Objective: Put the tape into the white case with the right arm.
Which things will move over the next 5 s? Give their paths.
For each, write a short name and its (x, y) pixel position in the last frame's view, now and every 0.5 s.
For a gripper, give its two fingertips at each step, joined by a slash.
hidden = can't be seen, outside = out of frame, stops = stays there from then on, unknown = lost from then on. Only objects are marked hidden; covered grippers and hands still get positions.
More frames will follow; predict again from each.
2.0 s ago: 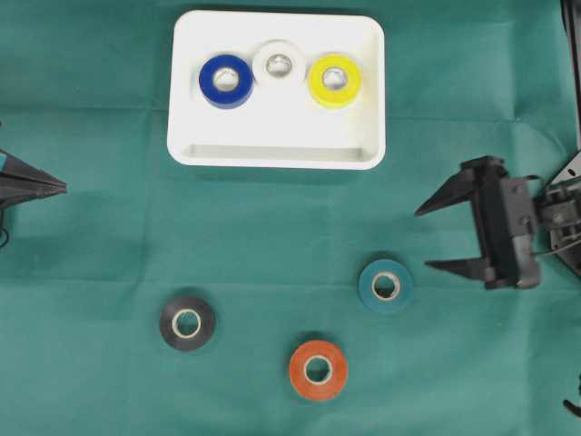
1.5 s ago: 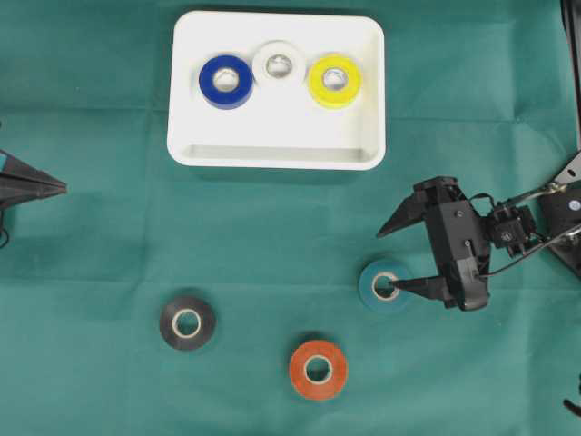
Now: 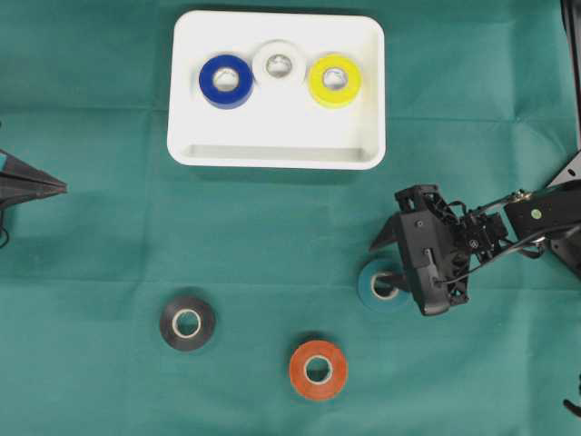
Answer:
teal tape roll: (385, 286) (380, 277) (372, 270) (364, 229) (355, 187) (349, 156) (346, 133) (335, 124) stops
robot's right gripper: (382, 270)/(380, 257) (380, 261)/(379, 256) (373, 254)/(373, 249) (374, 249)/(373, 243) (355, 196)/(356, 191) (360, 119)/(362, 115) (355, 117)/(357, 113) (356, 140)/(372, 102) (398, 155)/(413, 116) (443, 176)/(454, 136) (444, 211)/(448, 169)

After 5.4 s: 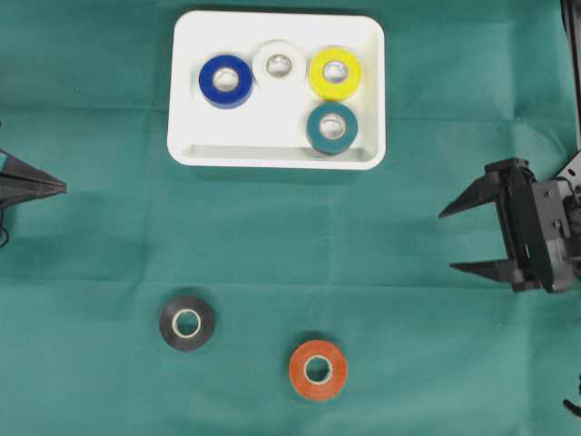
orange-red tape roll: (318, 370) (318, 370) (318, 370) (318, 370) (318, 370) (318, 370) (315, 365) (315, 362) (314, 356) (301, 323) (283, 253)
robot's right gripper: (458, 265)/(450, 221) (444, 292)/(432, 247) (380, 322)/(366, 278) (325, 358)/(310, 313) (316, 366)/(301, 322) (316, 365)/(303, 323) (310, 349)/(307, 339) (309, 348)/(307, 341) (314, 337)/(312, 330) (305, 320)/(304, 313) (285, 232)/(286, 225)

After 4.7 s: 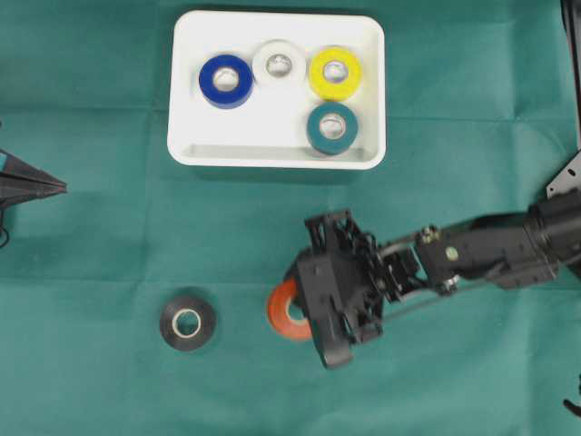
orange-red tape roll: (296, 310) (276, 218) (279, 137) (280, 129) (281, 123) (276, 119) (270, 116) stops
robot's right gripper: (296, 290)/(295, 283) (279, 199)/(280, 192) (285, 121)/(287, 114) (288, 98)/(291, 92) (292, 111)/(300, 90) (298, 123)/(311, 91) (344, 133)/(357, 100) (401, 158)/(411, 124) (410, 176)/(418, 141) (414, 228)/(414, 191) (419, 253)/(415, 215)

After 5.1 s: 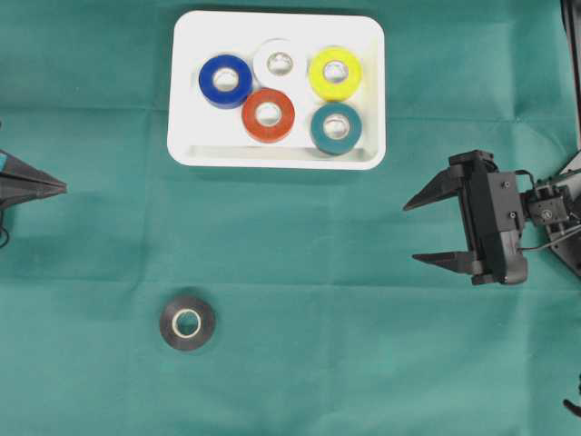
black tape roll: (187, 322) (187, 322) (187, 322) (187, 322) (187, 322) (187, 322) (188, 322) (189, 321) (190, 318) (189, 295) (190, 226)
robot's right gripper: (419, 253)/(415, 215) (388, 265)/(383, 227) (307, 277)/(303, 238) (233, 301)/(229, 261) (191, 310)/(189, 270) (188, 311)/(186, 272) (185, 311)/(187, 274) (187, 294)/(187, 288) (190, 289)/(190, 283) (185, 276)/(187, 270) (195, 204)/(197, 198)

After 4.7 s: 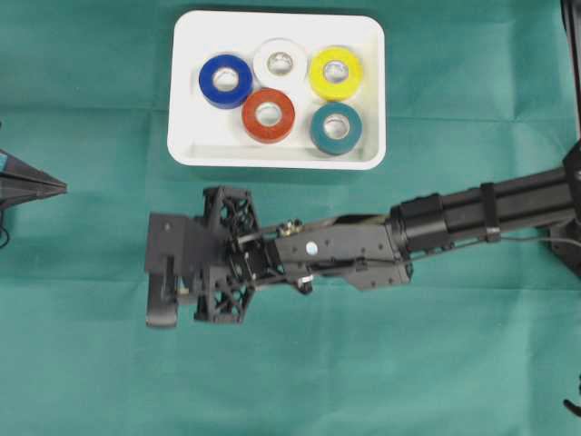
black tape roll: (188, 282) (191, 193) (204, 146) (214, 121) (214, 126) stops
robot's right gripper: (187, 258)/(189, 252) (198, 174)/(200, 169) (217, 107)/(220, 102) (222, 103)/(225, 98) (215, 118)/(237, 78) (266, 126)/(287, 84) (324, 152)/(340, 108) (375, 183)/(383, 139) (407, 226)/(405, 179) (438, 234)/(433, 186) (461, 230)/(454, 180)

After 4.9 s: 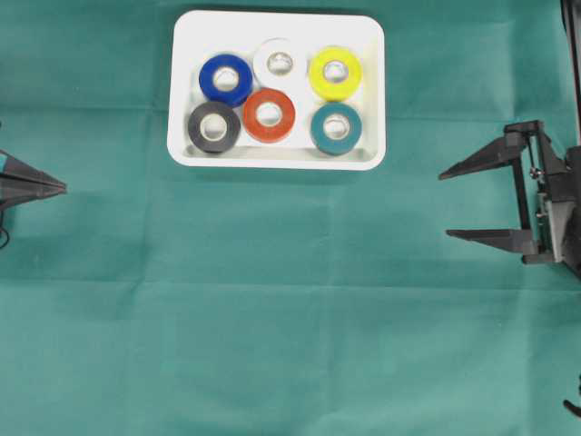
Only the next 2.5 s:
robot's right gripper: (454, 231)/(448, 181) (481, 230)/(474, 180) (485, 231)/(478, 181) (485, 231)/(478, 181) (485, 231)/(479, 183) (483, 224)/(481, 177)

